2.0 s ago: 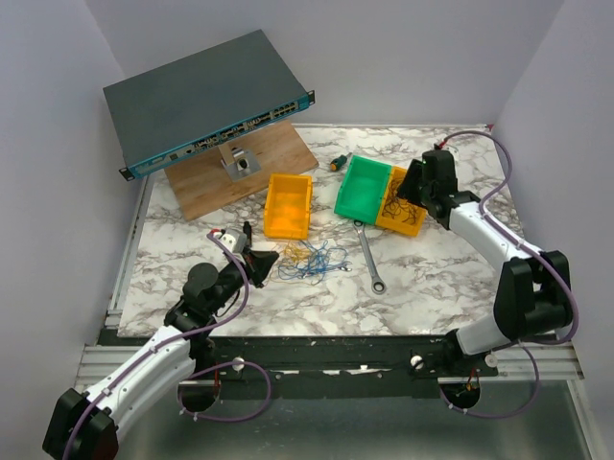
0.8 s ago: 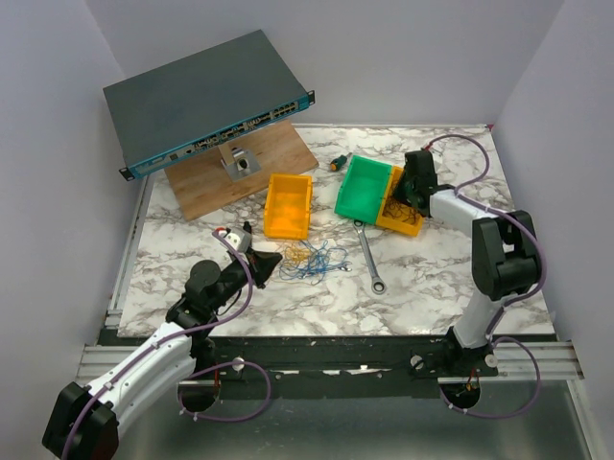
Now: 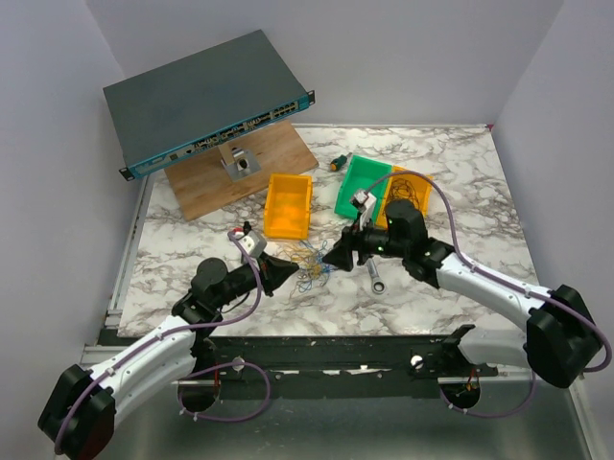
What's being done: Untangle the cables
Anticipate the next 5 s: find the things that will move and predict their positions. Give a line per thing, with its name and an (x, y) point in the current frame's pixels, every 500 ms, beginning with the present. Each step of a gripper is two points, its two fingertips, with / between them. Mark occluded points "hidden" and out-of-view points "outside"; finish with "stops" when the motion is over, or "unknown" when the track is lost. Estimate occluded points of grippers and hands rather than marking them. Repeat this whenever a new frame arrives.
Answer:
blue cable: (314, 265) (313, 265) (319, 262) (336, 253) (343, 250) (333, 258) (320, 274) (315, 268) (305, 271) (297, 272) (292, 274)
thin yellow cable: (307, 262) (303, 262) (308, 256) (323, 252) (330, 247) (322, 245) (310, 250) (341, 223) (336, 248) (317, 249) (301, 252)
yellow cable bundle: (307, 262) (303, 262) (307, 256) (317, 254) (322, 251) (317, 250) (307, 254) (305, 254) (303, 256) (296, 255) (291, 255)
robot's left gripper: (299, 265)/(299, 265) (302, 267)/(302, 267) (272, 247)/(272, 247) (250, 243)/(250, 243) (280, 255)/(292, 262) (296, 258)/(310, 275) (302, 255)/(314, 273) (294, 249)/(294, 249) (264, 243)/(264, 243) (246, 242)/(246, 242) (266, 249)/(266, 249)
robot's right gripper: (323, 256)/(334, 245) (310, 273)/(313, 267) (339, 246)/(340, 246) (399, 232)/(399, 232) (373, 219)/(373, 219) (329, 225)/(329, 225) (307, 225)/(307, 225) (399, 180)/(400, 180) (449, 212)/(450, 213) (469, 212)/(470, 213) (361, 253)/(390, 246)

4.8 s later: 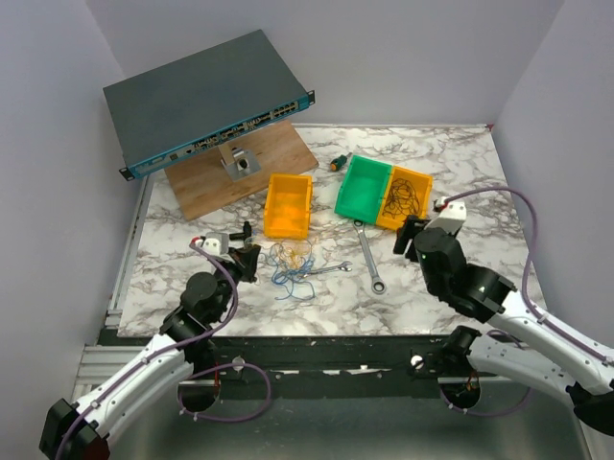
thin yellow cable: (305, 250) (296, 253) (287, 254) (283, 255) (284, 254) (299, 246) (322, 239) (337, 233) (371, 196) (424, 150) (478, 124)
robot's left gripper: (259, 245)/(259, 245) (265, 245)/(265, 245) (259, 244)/(259, 244) (259, 244)/(259, 244) (259, 244)/(259, 244) (258, 245)/(258, 245) (252, 246)/(252, 246) (237, 247)/(237, 247) (237, 247)/(242, 246) (244, 248)/(244, 248) (234, 248)/(234, 248)
robot's right gripper: (399, 228)/(426, 231) (324, 267)/(345, 255) (300, 263)/(313, 250) (288, 266)/(297, 253) (282, 253)/(284, 251) (318, 229)/(318, 229) (408, 219)/(408, 220) (445, 215)/(445, 215) (478, 153)/(478, 153) (471, 123)/(471, 123) (585, 120)/(585, 120)

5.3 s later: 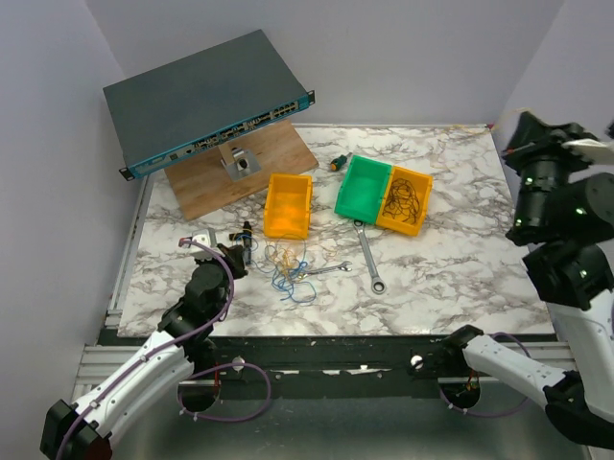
thin yellow cable: (491, 126) (386, 150) (333, 146) (361, 142) (358, 148) (348, 162) (349, 178) (363, 179) (364, 181) (359, 189) (358, 191)
robot's left gripper: (240, 245)/(240, 245) (252, 245)/(252, 245) stops
robot's right gripper: (524, 111)/(525, 111) (396, 116)/(396, 116) (357, 108)/(358, 108) (374, 104)/(374, 104) (363, 129)/(363, 130) (348, 134)/(348, 134) (355, 157)/(355, 157) (378, 153)/(378, 153) (382, 163)/(382, 163) (362, 185)/(362, 185) (351, 193)/(351, 193)

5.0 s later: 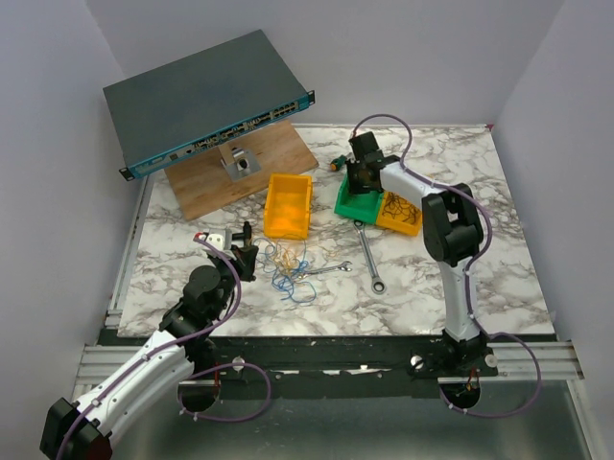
robot's right gripper: (351, 193)/(351, 193) (352, 167)/(362, 166) (348, 166)/(374, 165) (359, 167)/(364, 166) (364, 189)/(364, 189) (360, 189)/(366, 188) (355, 166)/(385, 164) (335, 174)/(363, 167) (334, 178)/(345, 173) (346, 174)/(346, 174) (361, 181)/(361, 181)

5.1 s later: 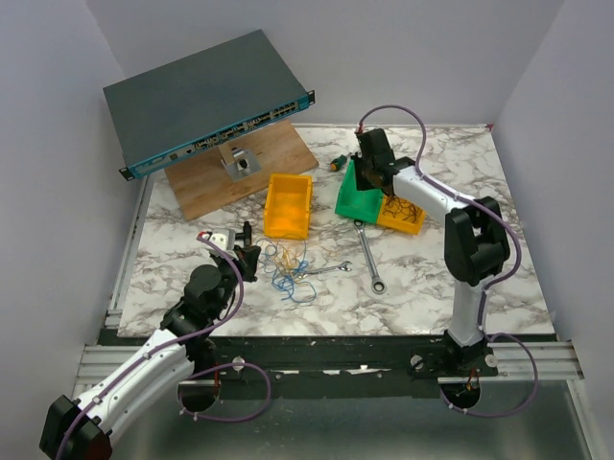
thin yellow cable: (358, 191) (358, 191) (358, 191) (358, 191) (358, 191) (358, 191) (358, 191) (364, 189) (373, 191) (379, 209) (384, 224)
green bin: (363, 189) (363, 189) (363, 189) (363, 189) (363, 189) (363, 189) (363, 189) (367, 186) (374, 186) (380, 205) (385, 221)
yellow bin: (404, 201) (404, 201) (404, 201) (404, 201) (404, 201) (404, 201) (404, 201) (406, 188) (410, 173) (418, 193) (423, 209)
robot's right gripper: (360, 184)/(361, 184) (351, 188)/(359, 187) (348, 174)/(378, 172) (350, 180)/(381, 177) (338, 168)/(366, 159) (334, 175)/(359, 163) (338, 175)/(364, 165) (341, 179)/(353, 176) (350, 181)/(353, 180) (360, 200)/(367, 201) (351, 206)/(369, 209)

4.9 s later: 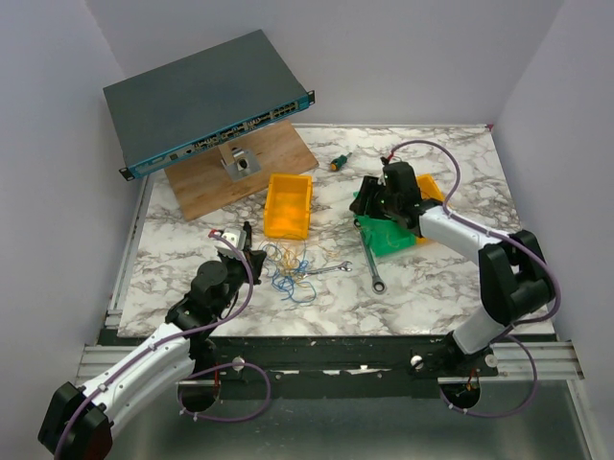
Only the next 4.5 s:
thin yellow cable: (384, 224) (383, 224) hidden hidden hidden hidden (378, 212) (378, 210) (380, 214) (382, 218)
robot's right gripper: (351, 207)/(366, 209) (354, 201)/(382, 204) (332, 229)/(358, 240) (343, 230)/(360, 248) (351, 213)/(361, 227) (363, 211)/(363, 211) (381, 197)/(381, 197) (379, 216)/(379, 216) (381, 223)/(381, 224) (377, 199)/(395, 211)

